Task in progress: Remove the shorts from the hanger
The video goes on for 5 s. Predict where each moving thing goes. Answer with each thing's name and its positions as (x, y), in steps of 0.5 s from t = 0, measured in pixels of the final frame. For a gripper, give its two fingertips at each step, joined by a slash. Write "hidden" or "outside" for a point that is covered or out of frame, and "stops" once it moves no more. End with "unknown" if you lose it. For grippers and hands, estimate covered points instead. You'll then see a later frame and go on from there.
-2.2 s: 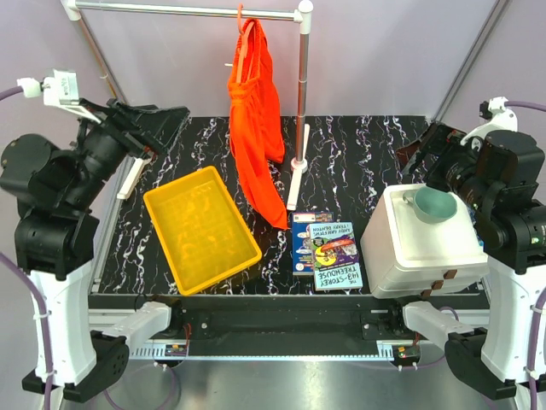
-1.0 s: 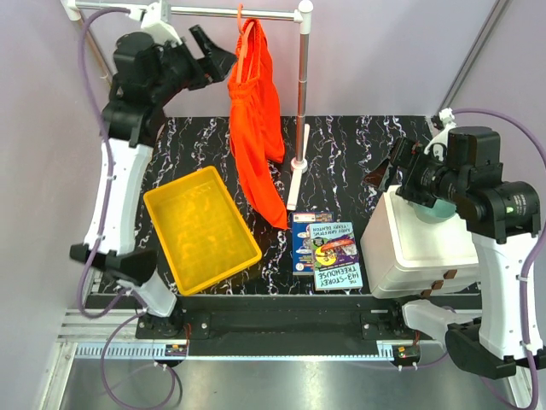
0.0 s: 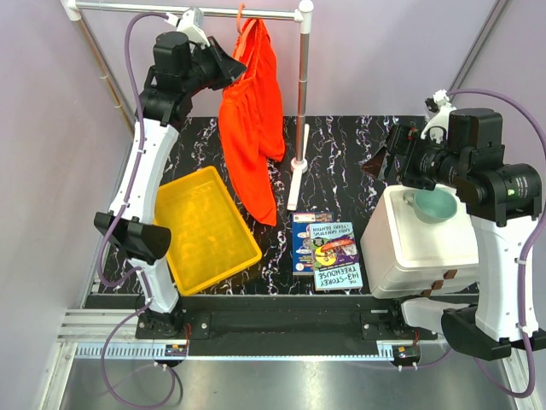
orange shorts: (252, 122) (247, 122) (240, 128) (240, 152) (242, 168) (247, 175) (254, 176) (262, 181) (263, 188) (263, 193) (271, 204)
orange plastic hanger: (246, 47) (241, 45) (231, 53) (239, 94) (243, 120) (249, 131) (260, 135) (271, 139) (272, 138) (261, 123) (241, 98)
robot's left gripper: (242, 67)/(243, 66) (238, 62)/(239, 62) (226, 71)/(227, 71) (233, 115)/(234, 115) (240, 143)/(241, 143) (243, 148)/(244, 148) (256, 155)/(256, 155) (257, 158)/(258, 158) (254, 163)/(254, 163) (251, 138)/(251, 138) (240, 108)/(240, 107)
robot's right gripper: (364, 168)/(395, 174) (358, 169)/(388, 175) (351, 171)/(379, 178) (323, 140)/(348, 149) (287, 105)/(309, 114) (274, 120)/(290, 127) (299, 122)/(299, 122) (325, 126)/(325, 126) (332, 141)/(332, 141) (304, 152)/(304, 152) (295, 152)/(295, 152)

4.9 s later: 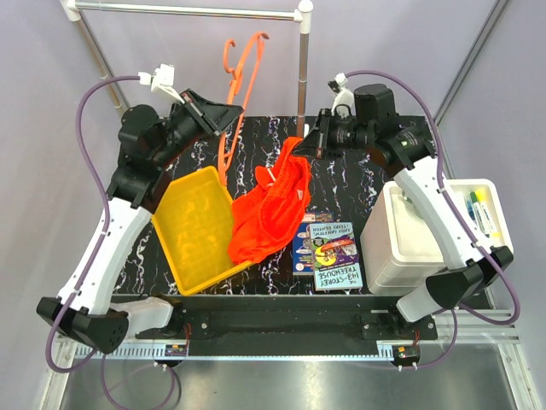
orange shorts: (270, 204) (271, 205) (272, 205) (272, 203) (269, 199) (267, 198) (266, 199) (268, 198) (268, 200) (256, 197) (223, 179)
orange plastic hanger: (240, 102) (248, 75) (259, 64) (255, 68) (253, 68) (255, 68) (255, 68) (262, 65) stops
robot's left gripper: (240, 107)/(240, 107) (248, 78)/(249, 78) (262, 60)/(262, 59) (253, 80)/(262, 70) (218, 124)/(241, 115) (261, 182)/(288, 196) (269, 172)/(300, 191) (260, 173)/(290, 191) (272, 183)/(278, 186) (245, 170)/(245, 170) (188, 144)/(189, 144)
robot's right gripper: (294, 152)/(294, 152) (298, 154)/(298, 154) (301, 152)/(301, 152) (303, 149)/(303, 149) (296, 141)/(296, 141) (292, 132)/(292, 132) (292, 135)/(292, 135) (292, 138)/(292, 138) (290, 140)/(290, 140) (283, 131)/(304, 143) (289, 130)/(311, 141)

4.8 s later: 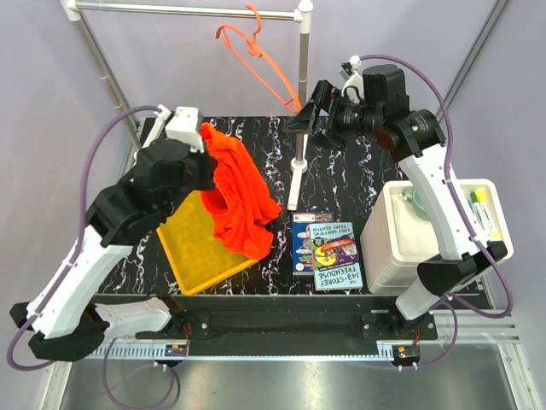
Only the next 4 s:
orange shorts: (239, 193) (203, 161) (193, 172) (204, 209) (207, 225) (208, 232) (206, 236) stops
robot's left gripper: (214, 161)/(214, 161) (160, 113)/(161, 113) (162, 138)/(163, 138) (178, 184)/(179, 184) (194, 211)/(194, 211) (195, 221)/(195, 221) (170, 210)/(194, 189) (229, 187)/(259, 182) (257, 170)/(286, 175)
robot's right gripper: (286, 129)/(308, 141) (293, 129)/(315, 141) (293, 133)/(315, 144) (292, 139)/(314, 151) (290, 152)/(312, 166) (297, 155)/(319, 168) (300, 156)/(322, 168) (302, 158)/(325, 169) (319, 156)/(346, 165)

